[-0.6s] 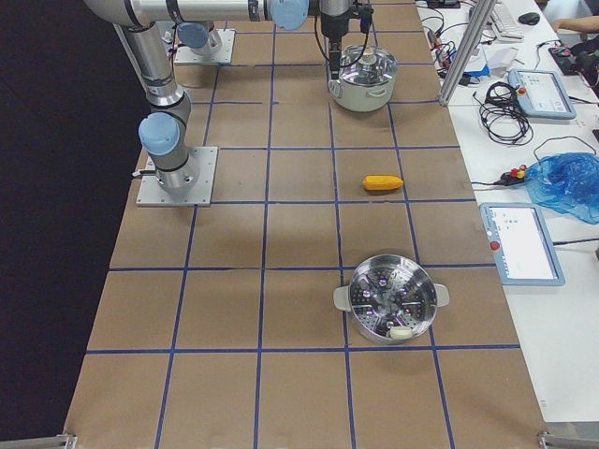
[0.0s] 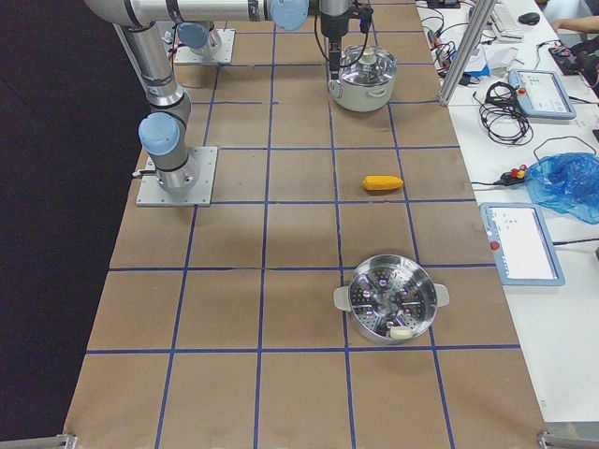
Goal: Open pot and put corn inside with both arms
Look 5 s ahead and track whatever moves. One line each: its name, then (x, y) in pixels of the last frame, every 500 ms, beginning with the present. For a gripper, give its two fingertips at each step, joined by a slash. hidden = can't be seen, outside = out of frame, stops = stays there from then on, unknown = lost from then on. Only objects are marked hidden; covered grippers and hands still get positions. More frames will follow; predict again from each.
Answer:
yellow corn cob: (383, 183) (383, 183) (383, 183) (383, 183) (383, 183) (383, 175) (382, 164) (380, 145) (375, 108) (371, 72) (367, 70)
right gripper: (334, 80)/(334, 71) (344, 86)/(344, 77) (355, 94)/(355, 85) (382, 168)/(381, 157) (386, 189)/(385, 176) (386, 183)/(385, 171) (385, 173)/(384, 161) (382, 154)/(381, 143) (377, 116)/(376, 106) (373, 80)/(372, 71) (369, 76)/(368, 68)
left gripper: outside outside outside (376, 32)/(375, 25) (379, 47)/(378, 40) (377, 54)/(376, 46) (374, 58)/(373, 50) (370, 60)/(369, 53) (369, 43)/(368, 38) (369, 22)/(368, 18) (365, 18)/(364, 14)

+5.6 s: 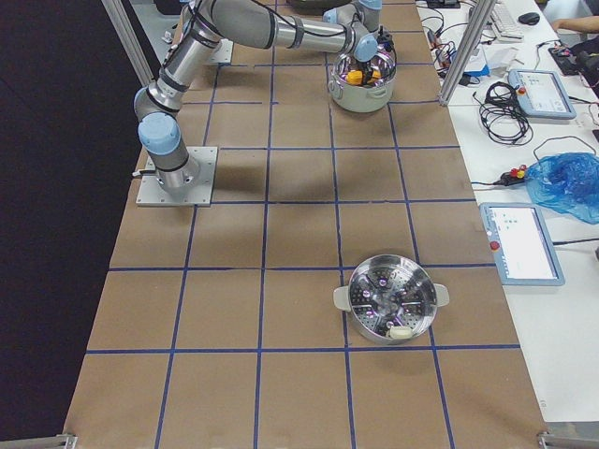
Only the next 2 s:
right gripper: (365, 83)/(364, 75) (366, 71)/(365, 63) (359, 59)/(358, 51) (345, 52)/(344, 45) (328, 66)/(327, 58)

